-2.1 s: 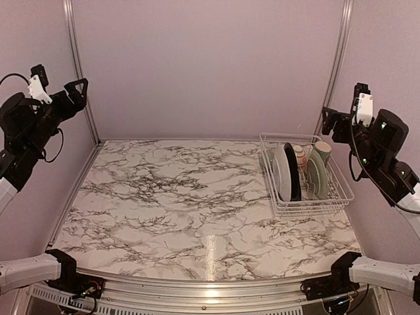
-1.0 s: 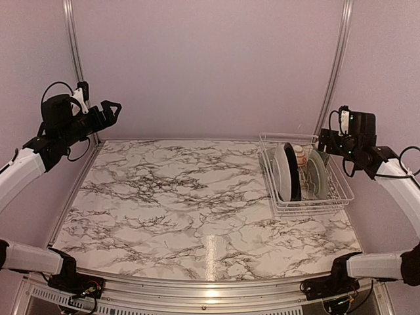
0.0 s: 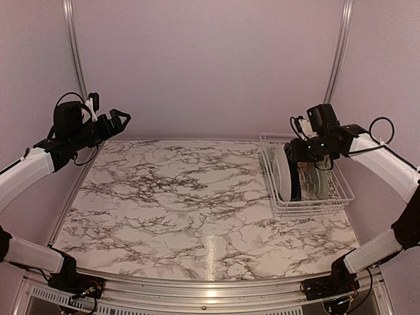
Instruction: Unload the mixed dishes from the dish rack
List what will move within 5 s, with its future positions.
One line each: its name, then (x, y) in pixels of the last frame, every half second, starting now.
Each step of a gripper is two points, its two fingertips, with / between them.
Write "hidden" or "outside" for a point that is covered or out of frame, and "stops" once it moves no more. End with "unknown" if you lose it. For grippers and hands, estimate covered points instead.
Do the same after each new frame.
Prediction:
black-rimmed cream plate: (291, 172) (291, 172) (291, 172) (291, 172) (291, 172) (291, 163) (292, 151) (298, 137) (286, 118) (240, 135) (216, 162)
robot's left gripper: (113, 127)/(130, 117) (115, 128)/(131, 117) (117, 130)/(133, 119) (117, 130)/(133, 119) (117, 132)/(133, 121) (117, 133)/(134, 122) (118, 133)/(134, 122) (120, 133)/(136, 122) (123, 136)/(138, 123) (136, 141)/(146, 126) (178, 166)/(184, 144)
robot's right gripper: (287, 155)/(298, 155) (289, 158)/(295, 158) (288, 161)/(291, 160) (286, 161)/(288, 161) (286, 160)/(288, 160) (287, 157)/(288, 157) (291, 139)/(291, 139) (296, 126)/(297, 126) (287, 114)/(287, 114) (235, 137)/(236, 137) (216, 172)/(217, 171)

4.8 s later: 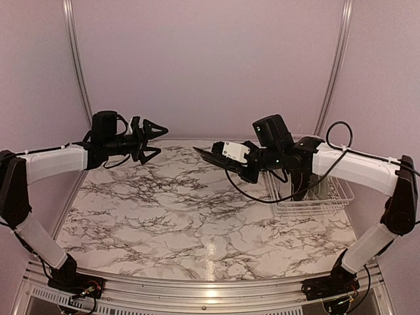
black-rimmed cream plate: (220, 159) (211, 166) (206, 170) (204, 172) (194, 168) (175, 167) (145, 164) (129, 167) (129, 169) stops
robot's left gripper: (160, 151)/(167, 131) (187, 169)/(192, 153) (187, 175)/(189, 169) (186, 179)/(187, 177) (178, 173)/(179, 172) (157, 168)/(158, 167) (127, 174)/(127, 173) (114, 175)/(114, 173) (114, 179)/(115, 175) (106, 184)/(113, 168) (95, 176)/(108, 158)
robot's right gripper: (226, 166)/(227, 166) (212, 174)/(212, 174) (213, 184)/(213, 183) (210, 189)/(210, 178) (208, 194)/(212, 163) (214, 177)/(230, 153) (229, 121)/(251, 117) (257, 124)/(281, 126) (275, 119)/(300, 120) (277, 128)/(302, 126) (278, 149)/(300, 147)

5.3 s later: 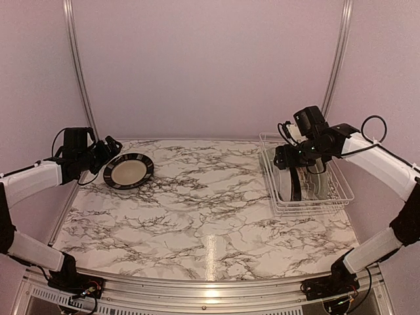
red and teal plate: (282, 173) (282, 173) (282, 173) (282, 172) (283, 165) (274, 153) (233, 154) (202, 166) (196, 177) (200, 179) (203, 177)
robot's left gripper: (105, 160)/(121, 145) (117, 163)/(135, 150) (120, 163)/(138, 151) (122, 164)/(140, 151) (124, 163)/(141, 151) (126, 163)/(143, 151) (131, 160)/(147, 148) (150, 166)/(162, 152) (176, 178)/(186, 169) (183, 180)/(188, 177) (187, 173)/(188, 173)
robot's right gripper: (275, 162)/(294, 161) (277, 168)/(289, 168) (279, 168)/(281, 168) (277, 168)/(279, 168) (280, 159)/(281, 159) (284, 145)/(285, 145) (239, 144)/(240, 142) (208, 188)/(208, 187) (206, 192)/(206, 190) (210, 194)/(210, 192) (209, 200)/(209, 187)

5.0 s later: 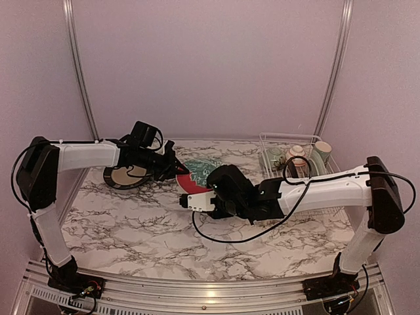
red and teal plate: (203, 177) (183, 171) (140, 156) (127, 162) (128, 169) stops
robot's left gripper: (187, 174)/(188, 173) (161, 165)/(161, 164) (118, 158)/(118, 156) (108, 165)/(108, 164) (109, 172)/(109, 171) (106, 174)/(109, 168) (99, 177)/(106, 166) (98, 173)/(110, 160) (99, 151)/(115, 138) (106, 150)/(123, 139) (109, 151)/(126, 141)
robot's right gripper: (209, 201)/(209, 185) (207, 199)/(212, 167) (251, 136)/(274, 120) (282, 125)/(305, 126) (290, 120)/(313, 121) (287, 125)/(310, 124) (286, 124)/(308, 123) (285, 131)/(309, 131) (309, 153)/(334, 153) (312, 165)/(328, 165) (313, 167)/(317, 167)

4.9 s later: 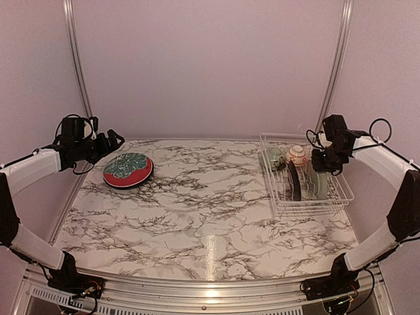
pale green flower plate: (318, 175) (315, 175) (314, 175) (315, 169) (317, 152) (276, 133) (202, 155) (197, 173) (197, 173) (197, 173) (183, 171)
robot's left gripper: (107, 151)/(124, 140) (113, 152)/(129, 142) (116, 154)/(132, 143) (120, 155)/(136, 144) (124, 155)/(140, 144) (131, 152)/(146, 140) (140, 152)/(154, 140) (168, 172)/(183, 165) (184, 173)/(191, 169) (186, 167)/(188, 166) (167, 167)/(168, 166)
robot's right gripper: (314, 167)/(320, 168) (311, 167)/(315, 167) (311, 166)/(313, 166) (316, 158)/(316, 158) (319, 139)/(320, 140) (272, 130)/(273, 130) (207, 176)/(207, 175) (202, 189)/(202, 188) (203, 190)/(203, 189) (203, 192)/(203, 188) (203, 196)/(210, 164)

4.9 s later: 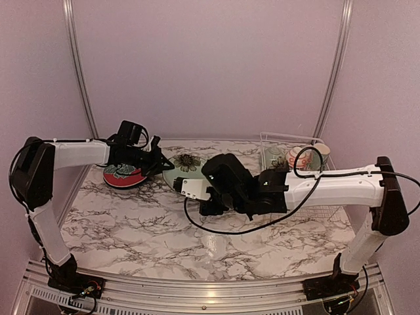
pale green flower plate: (188, 173) (142, 152) (124, 161) (126, 163) (126, 165) (125, 166) stops
robot's left gripper: (172, 168)/(173, 167) (123, 153)/(124, 152) (106, 165)/(107, 164) (108, 168)/(109, 167) (109, 169)/(110, 168) (106, 170)/(110, 160) (101, 174)/(112, 160) (100, 170)/(116, 157) (97, 164)/(114, 151) (114, 153)/(133, 141) (120, 150)/(139, 139)
robot's right gripper: (203, 199)/(209, 167) (226, 153)/(247, 129) (276, 129)/(296, 125) (282, 124)/(299, 122) (284, 117)/(303, 119) (287, 124)/(307, 128) (285, 131)/(306, 134) (285, 132)/(305, 135) (285, 145)/(305, 147) (283, 172)/(298, 174) (280, 175)/(287, 176)

